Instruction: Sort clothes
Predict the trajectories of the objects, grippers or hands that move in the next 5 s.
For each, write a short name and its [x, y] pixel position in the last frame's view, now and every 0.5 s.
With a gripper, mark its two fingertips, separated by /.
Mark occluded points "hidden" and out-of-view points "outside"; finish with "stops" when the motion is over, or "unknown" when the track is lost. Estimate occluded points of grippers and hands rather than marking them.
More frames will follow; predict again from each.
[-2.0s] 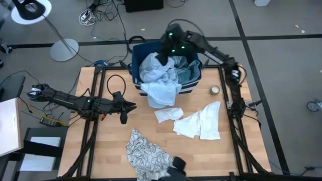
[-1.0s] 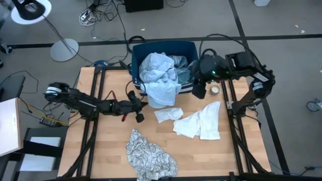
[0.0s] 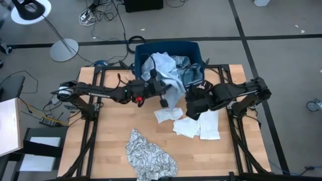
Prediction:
light blue shirt: [164, 78] [162, 73] [162, 73] [160, 70] stops
robot's left gripper: [175, 82]/[175, 82] [149, 47]/[149, 47] [150, 61]/[150, 61] [136, 81]/[136, 81] [133, 98]/[133, 98] [135, 106]/[135, 106] [141, 113]/[141, 113] [147, 122]/[148, 126] [154, 138]/[155, 143] [156, 153]/[157, 158] [154, 151]/[154, 151]
robot's right gripper: [190, 101]/[193, 96] [185, 106]/[187, 101] [179, 102]/[181, 97] [164, 89]/[167, 84] [166, 76]/[168, 73] [194, 72]/[196, 70] [205, 94]/[207, 92] [196, 114]/[198, 111] [195, 125]/[197, 122] [197, 133]/[198, 130] [196, 141]/[198, 138]

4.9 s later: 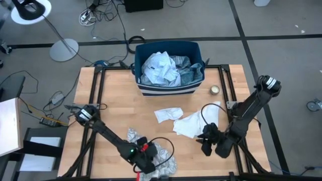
black and white patterned cloth: [150, 157] [162, 137] [167, 102] [154, 53] [162, 35] [167, 68] [169, 74] stops
robot's left gripper: [154, 152]/[154, 155] [160, 129]/[160, 129] [159, 87]/[159, 87] [143, 23]/[143, 23] [155, 9]/[155, 9] [170, 55]/[170, 55] [172, 74]/[173, 75] [170, 65]/[171, 67] [170, 75]/[171, 79] [168, 94]/[168, 98] [147, 101]/[147, 105]
robot's right gripper: [197, 141]/[198, 137] [194, 139]/[195, 136] [191, 132]/[192, 128] [187, 124]/[189, 120] [185, 121]/[187, 118] [185, 120]/[187, 117] [185, 121]/[187, 118] [185, 121]/[187, 117] [187, 121]/[189, 118] [187, 122]/[189, 119] [188, 124]/[190, 121]

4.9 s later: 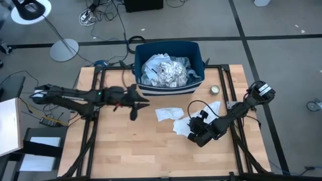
white sock: [169, 114] [169, 114] [169, 114] [169, 114] [167, 107] [163, 89] [163, 74] [171, 63] [173, 61] stops
robot's left gripper: [150, 100]/[151, 104] [141, 103]/[141, 106] [140, 100]/[141, 103] [141, 100]/[141, 104] [141, 101]/[141, 104] [141, 100]/[141, 103] [141, 100]/[141, 104] [141, 101]/[141, 104] [141, 104]/[141, 107] stops
robot's right gripper: [188, 124]/[190, 121] [184, 124]/[186, 120] [175, 113]/[178, 109] [174, 115]/[177, 110] [166, 116]/[169, 111] [160, 104]/[161, 104] [169, 63]/[171, 62] [175, 59]/[181, 54] [194, 100]/[198, 94] [205, 118]/[210, 115] [208, 117]/[208, 117]

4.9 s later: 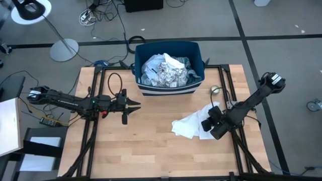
white towel: [199, 123] [195, 106] [182, 82] [164, 70] [153, 71] [150, 71] stops
white sock: [188, 128] [188, 128] [188, 128] [188, 128] [188, 128] [186, 126] [183, 120] [179, 114] [176, 95] [172, 57] [178, 65]
robot's right gripper: [207, 119]/[208, 119] [205, 104]/[205, 104] [189, 64]/[189, 64] [166, 50]/[166, 50] [164, 57]/[167, 53] [190, 89]/[193, 85] [187, 123]/[188, 119] [185, 128]/[185, 128] [176, 87]/[176, 87] [175, 59]/[176, 58] [183, 62]/[186, 59]

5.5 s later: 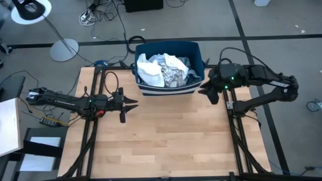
robot's left gripper: [138, 102]/[139, 105] [130, 102]/[130, 105] [124, 99]/[124, 103] [125, 103]/[125, 106] stops
robot's right gripper: [198, 91]/[199, 87] [192, 111]/[192, 106] [189, 115]/[189, 110] [190, 117]/[190, 112] [191, 113]/[191, 108] [195, 111]/[195, 106] [197, 113]/[197, 109] stops

